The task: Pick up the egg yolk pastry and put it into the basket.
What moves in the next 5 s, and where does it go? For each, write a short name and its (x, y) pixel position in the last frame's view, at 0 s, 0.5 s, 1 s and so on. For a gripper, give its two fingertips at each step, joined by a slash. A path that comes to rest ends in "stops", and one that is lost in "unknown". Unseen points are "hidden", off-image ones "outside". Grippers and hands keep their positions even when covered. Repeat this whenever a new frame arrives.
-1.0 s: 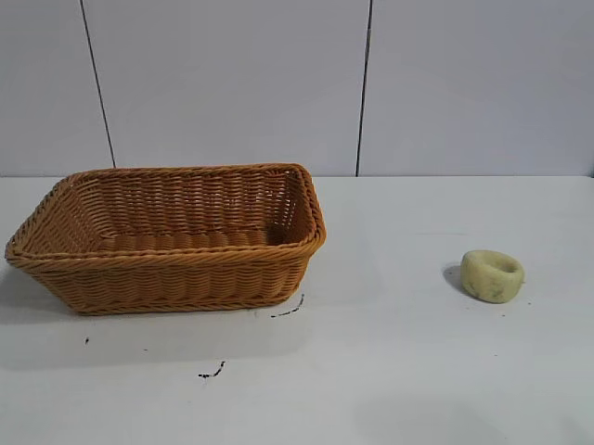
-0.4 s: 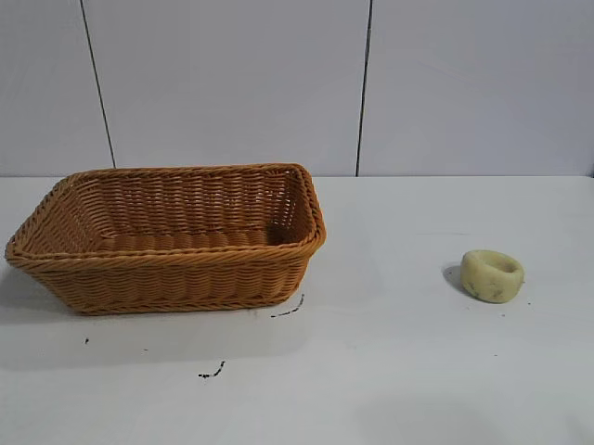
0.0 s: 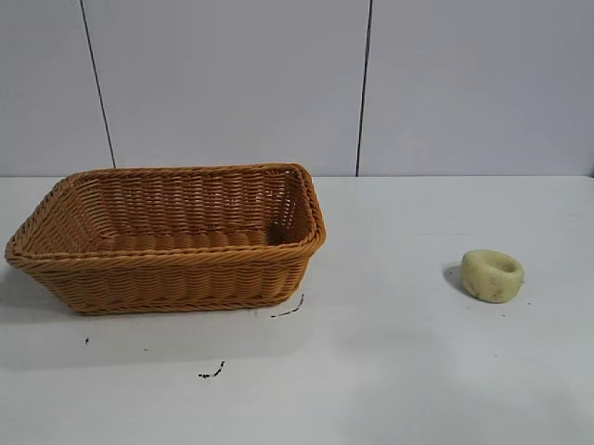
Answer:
pale yellow egg yolk pastry: (492, 275) (492, 275) (492, 275) (492, 275) (492, 275) (493, 274) (495, 192) (436, 94) (272, 124) (210, 215) (200, 238)
robot's right gripper: outside outside (520, 173)/(579, 174) (451, 244)/(502, 241) (447, 267)/(497, 264) (461, 270)/(484, 268) (469, 188)/(484, 187) (411, 89)/(426, 88) (257, 112)/(272, 111) (185, 214)/(200, 210) (169, 215)/(217, 202)

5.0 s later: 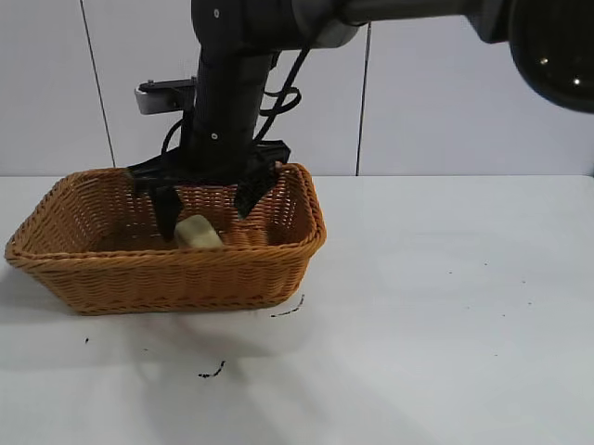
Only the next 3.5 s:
robot's right gripper: (168, 220)/(215, 207) (243, 109)/(291, 103) (429, 106)/(476, 105) (478, 101)/(529, 103) (582, 103)/outside outside stops

